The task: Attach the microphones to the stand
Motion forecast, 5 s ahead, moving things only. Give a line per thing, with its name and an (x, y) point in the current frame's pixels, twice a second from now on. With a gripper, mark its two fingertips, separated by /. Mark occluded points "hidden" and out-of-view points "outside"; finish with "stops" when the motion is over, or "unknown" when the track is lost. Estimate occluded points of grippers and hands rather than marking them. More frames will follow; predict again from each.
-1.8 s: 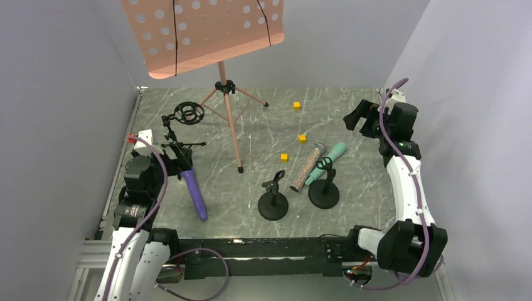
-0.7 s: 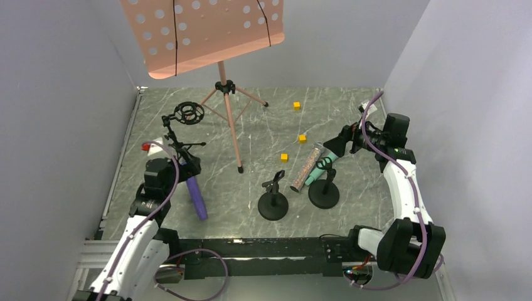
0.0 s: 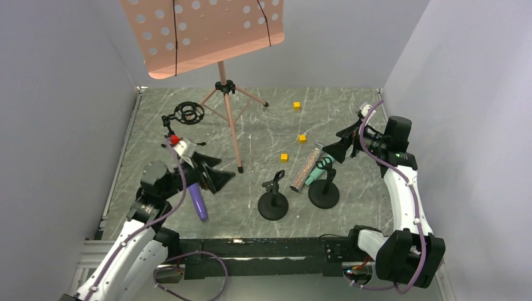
black round-base stand with clamp: (273, 198) (273, 198) (273, 198) (272, 197) (264, 185) (262, 175) stops
robot's left gripper: (221, 160)/(234, 172) (257, 164)/(269, 185) (268, 170)/(282, 187) (276, 172)/(281, 178) (272, 166)/(273, 169) (270, 154)/(271, 159) (263, 130)/(272, 155) (214, 161)/(234, 169) (189, 185)/(208, 175) (185, 196)/(204, 184) (190, 205)/(202, 196)

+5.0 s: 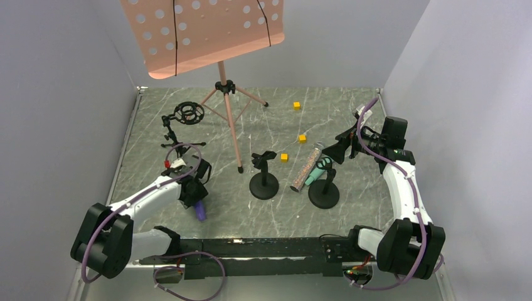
purple microphone: (195, 191) (204, 186) (227, 161) (266, 137) (301, 127) (314, 125) (318, 123) (310, 125) (299, 129) (291, 132) (283, 137)
robot's left gripper: (192, 204)/(201, 197) (203, 197)/(209, 194) (225, 173)/(230, 177) (265, 149)/(267, 157) (300, 140)/(303, 146) (314, 140)/(316, 147) (318, 142)/(320, 148) (254, 134)/(266, 161) (242, 158)/(251, 184) (253, 150)/(261, 174) (258, 153)/(263, 167)
robot's right gripper: (323, 150)/(335, 137) (323, 150)/(335, 137) (323, 150)/(336, 136) (326, 136)/(337, 117) (316, 139)/(316, 117) (314, 135)/(310, 116) (310, 129)/(308, 122) (302, 123)/(302, 114) (289, 136)/(290, 128) (284, 138)/(284, 129) (277, 142)/(277, 134)

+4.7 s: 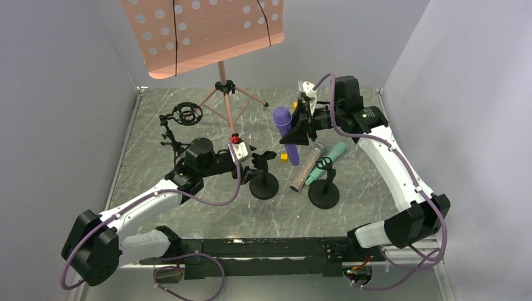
purple microphone: (287, 134) (279, 139) (270, 145) (266, 149) stops
robot's left gripper: (256, 149)/(263, 170) (260, 158)/(262, 163) (259, 159)/(261, 166) (258, 159)/(261, 166) (256, 155)/(263, 172) (254, 153)/(263, 176) (239, 151)/(252, 173) (209, 146)/(229, 165) (201, 147)/(222, 165) stops
robot's right gripper: (279, 141)/(279, 132) (274, 144)/(274, 135) (264, 152)/(264, 144) (260, 158)/(259, 150) (260, 158)/(259, 149) (261, 171)/(258, 148) (269, 171)/(268, 147) (276, 169)/(274, 145) (278, 173)/(275, 150) (273, 171)/(269, 148) (267, 169)/(263, 152)

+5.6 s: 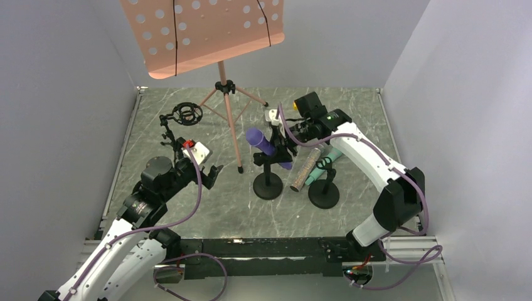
purple microphone: (268, 147) (271, 113) (331, 80) (360, 76) (361, 85) stops
black round-base stand with clamp: (268, 178) (268, 147) (320, 111) (346, 105) (346, 113) stops
robot's left gripper: (201, 147)/(222, 165) (200, 146)/(221, 165) (200, 146)/(221, 165) (199, 146)/(221, 165) (200, 147)/(221, 165) (199, 147)/(220, 164) (215, 156)/(233, 167) (216, 159)/(234, 170) (202, 154)/(223, 169) stops
robot's right gripper: (267, 162)/(266, 152) (267, 129)/(268, 119) (332, 83)/(340, 76) (350, 87)/(359, 84) (347, 95)/(364, 88) (357, 99)/(380, 89) (337, 143)/(353, 128) (331, 176)/(344, 155) (328, 183)/(337, 165) (324, 172)/(326, 167) (316, 180)/(316, 174)

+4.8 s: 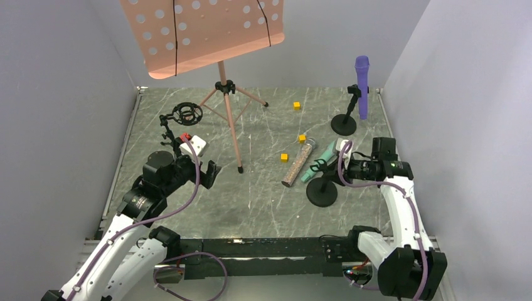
black round-base stand with ring clip: (321, 185) (302, 199) stops
mint green microphone: (321, 160) (318, 157) (316, 156) (316, 155) (316, 155) (316, 155) (319, 155) (325, 153) (321, 146) (324, 115) (321, 105)
robot's left gripper: (199, 151)/(220, 167) (201, 152)/(222, 168) (204, 152)/(223, 169) (207, 152)/(225, 170) (206, 152)/(225, 170) (207, 152)/(225, 170) (207, 152)/(225, 170) (207, 152)/(225, 171) (216, 152)/(232, 171) (244, 136)/(254, 152) (292, 114)/(303, 128)
robot's right gripper: (322, 176)/(323, 170) (304, 188)/(302, 182) (303, 194)/(301, 172) (319, 159)/(333, 147) (316, 143)/(335, 149) (317, 145)/(331, 151) (321, 146)/(330, 150) (322, 143)/(330, 146) (315, 136)/(321, 137) (317, 106)/(324, 103) (313, 93)/(317, 90)

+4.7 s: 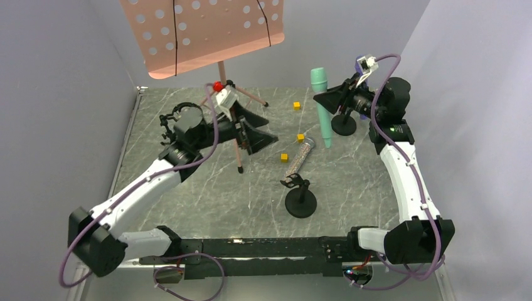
mint green microphone: (322, 106) (319, 104) (315, 111) (309, 116) (305, 119) (307, 121) (310, 128) (313, 134) stops
robot's left gripper: (268, 122)/(278, 138) (307, 118)/(320, 129) (319, 125)/(321, 127) (303, 127)/(306, 130) (303, 134)/(306, 138) (301, 132)/(306, 141) (263, 145)/(271, 163) (275, 146)/(279, 169) (303, 135)/(309, 157) (309, 141)/(311, 152) (307, 147)/(308, 155)
robot's right gripper: (315, 96)/(320, 92) (312, 92)/(315, 89) (311, 99)/(314, 96) (306, 115)/(309, 104) (301, 116)/(301, 110) (301, 116)/(301, 112) (305, 130)/(305, 123) (308, 133)/(308, 125) (308, 132)/(308, 124) (308, 131)/(308, 123) (307, 135)/(308, 122)

